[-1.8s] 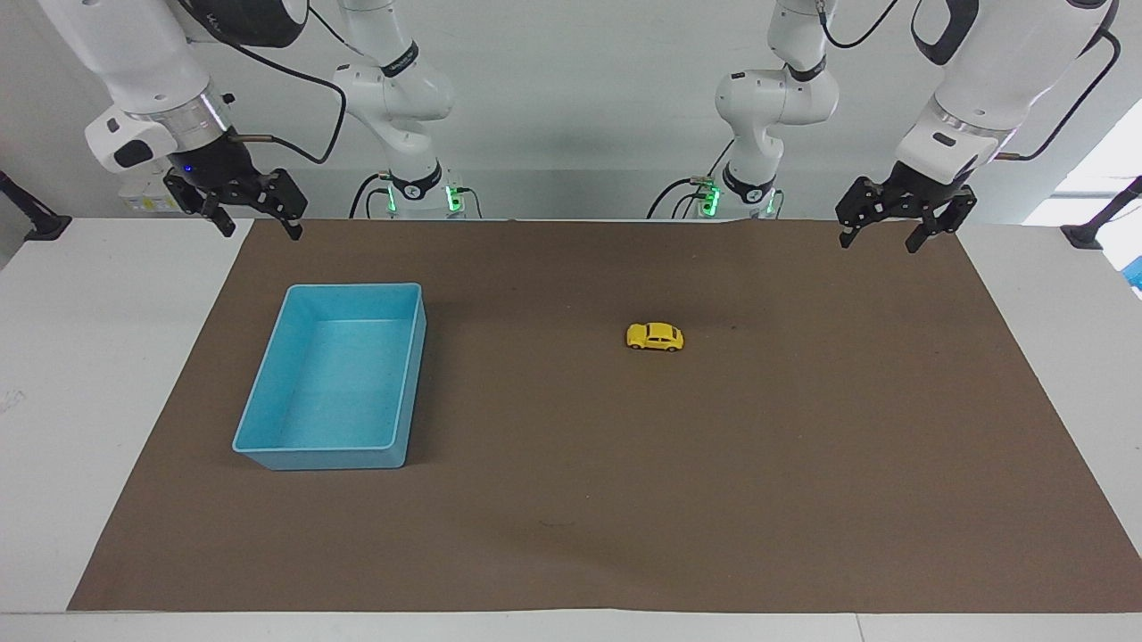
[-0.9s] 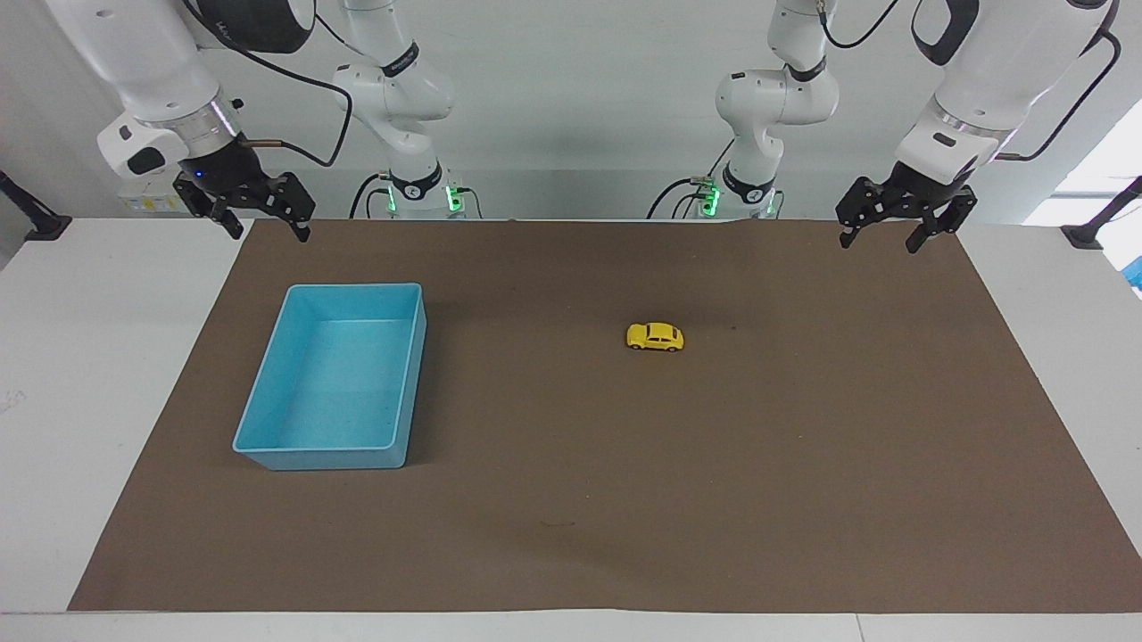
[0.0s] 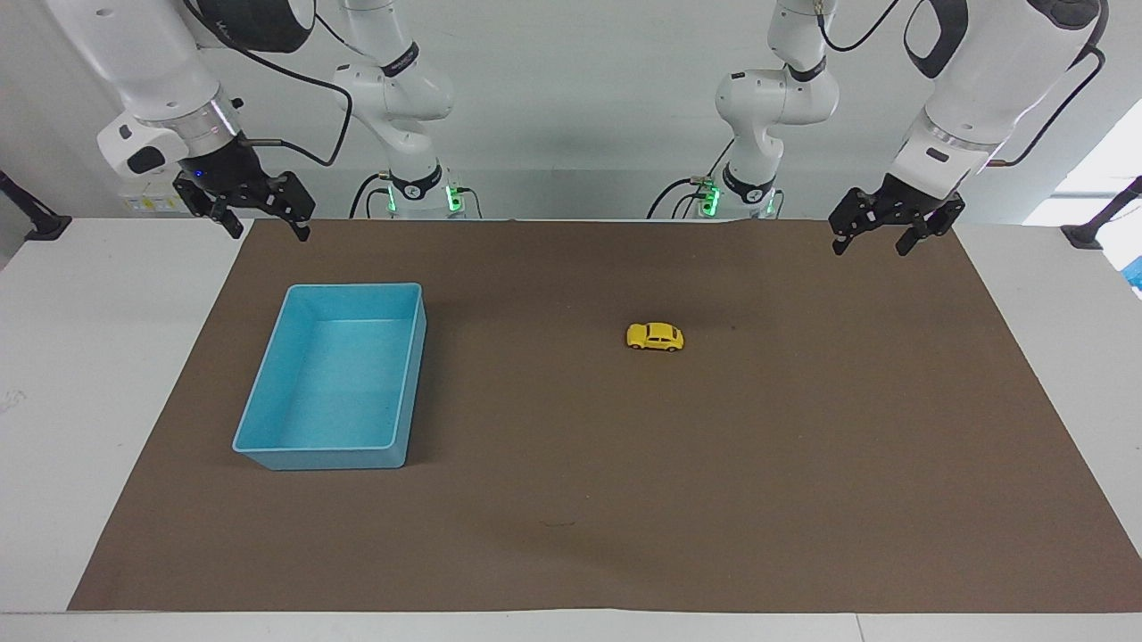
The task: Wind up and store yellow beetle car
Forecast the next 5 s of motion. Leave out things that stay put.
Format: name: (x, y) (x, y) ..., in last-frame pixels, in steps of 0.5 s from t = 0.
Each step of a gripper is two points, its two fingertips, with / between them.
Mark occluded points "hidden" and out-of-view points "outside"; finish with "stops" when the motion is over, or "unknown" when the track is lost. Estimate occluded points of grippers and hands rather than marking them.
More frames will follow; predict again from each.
yellow beetle toy car: (655, 337) (655, 337) (655, 337) (655, 337) (655, 337) (655, 337) (655, 337) (657, 338) (675, 343) (697, 348) (730, 351)
robot's left gripper: (841, 252)/(899, 251) (829, 264)/(876, 249) (810, 278)/(839, 245) (772, 305)/(772, 261) (728, 326)/(716, 283) (683, 344)/(671, 304) (670, 349)/(658, 311) (665, 355)/(654, 327) (665, 351)/(659, 334) (711, 355)/(705, 338) (739, 358)/(732, 340)

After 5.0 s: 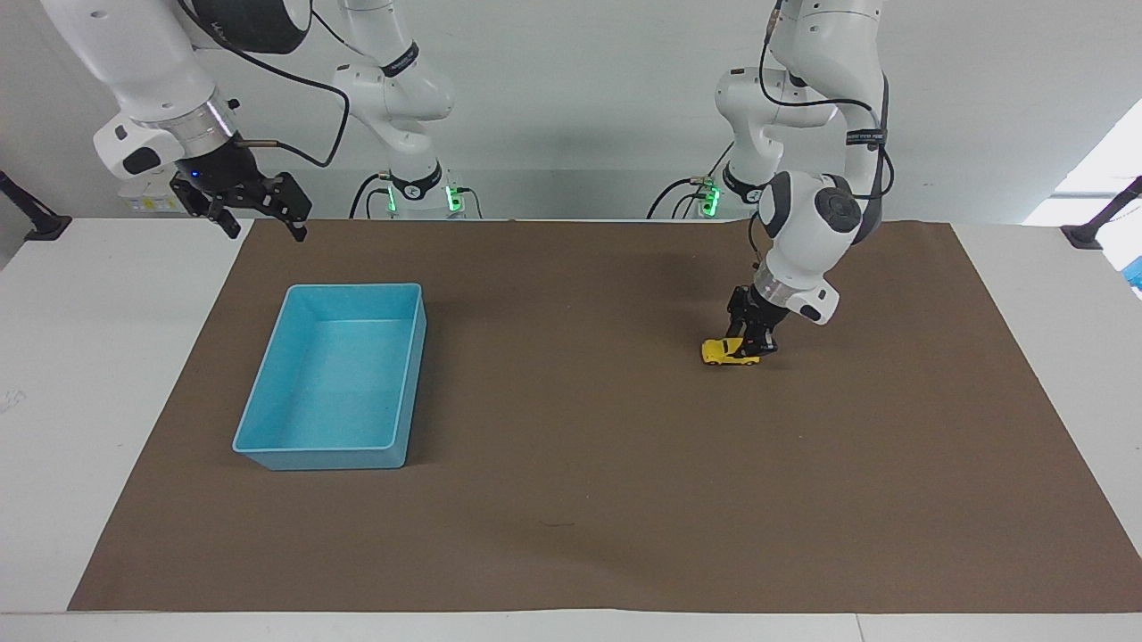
yellow beetle toy car: (730, 351) (666, 351) (530, 357) (459, 360) stops
robot's left gripper: (739, 358)/(732, 340) (752, 370)/(736, 330) (766, 371)/(748, 330) (770, 374)/(751, 332) (789, 371)/(772, 327) (819, 349)/(814, 307) (842, 338)/(852, 301) (831, 315)/(865, 294) (831, 292)/(885, 291) (844, 268)/(903, 269) (855, 242)/(915, 242)
robot's right gripper: (238, 233)/(300, 236) (238, 233)/(300, 236) (238, 233)/(300, 236) (237, 232)/(299, 235) (237, 234)/(299, 237) (290, 236)/(346, 249) (349, 252)/(395, 274) (402, 270)/(433, 303) (443, 302)/(459, 341) (457, 321)/(464, 360) (455, 335)/(460, 372)

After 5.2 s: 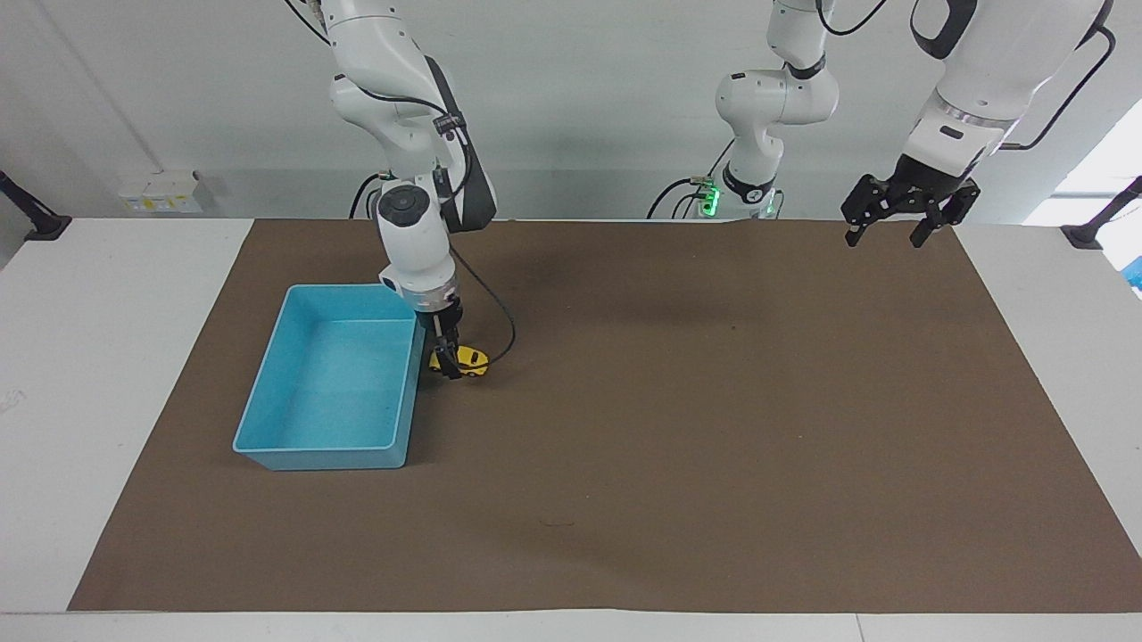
yellow beetle toy car: (459, 360) (459, 360) (463, 360) (471, 353) (467, 338) (440, 330) (369, 330) (318, 327) (312, 336) (319, 357) (332, 360)
robot's right gripper: (453, 340)/(455, 377) (455, 345)/(457, 378) (461, 353)/(463, 373) (471, 346)/(474, 366) (465, 326)/(470, 347) (428, 325)/(437, 346) (359, 315)/(376, 330) (306, 316)/(328, 325) (303, 330)/(329, 333) (308, 350)/(333, 350) (319, 353)/(346, 352)

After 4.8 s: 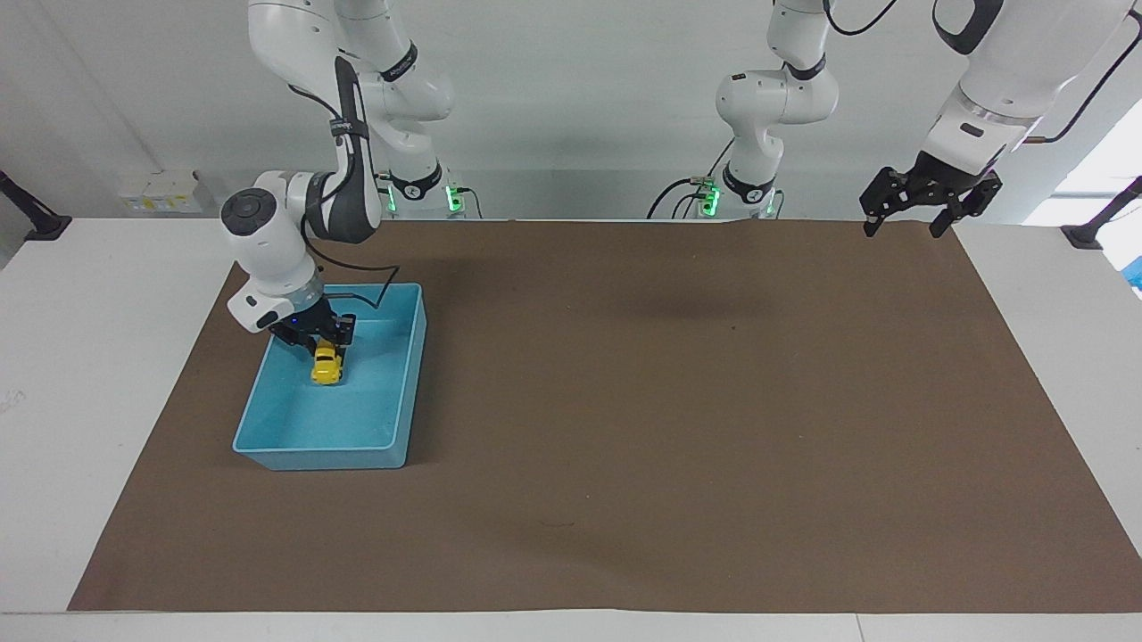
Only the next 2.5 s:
robot's right gripper: (316, 353)/(340, 352) (303, 351)/(352, 350) (275, 335)/(332, 335) (246, 287)/(309, 288) (234, 235)/(300, 236) (234, 233)/(300, 234)

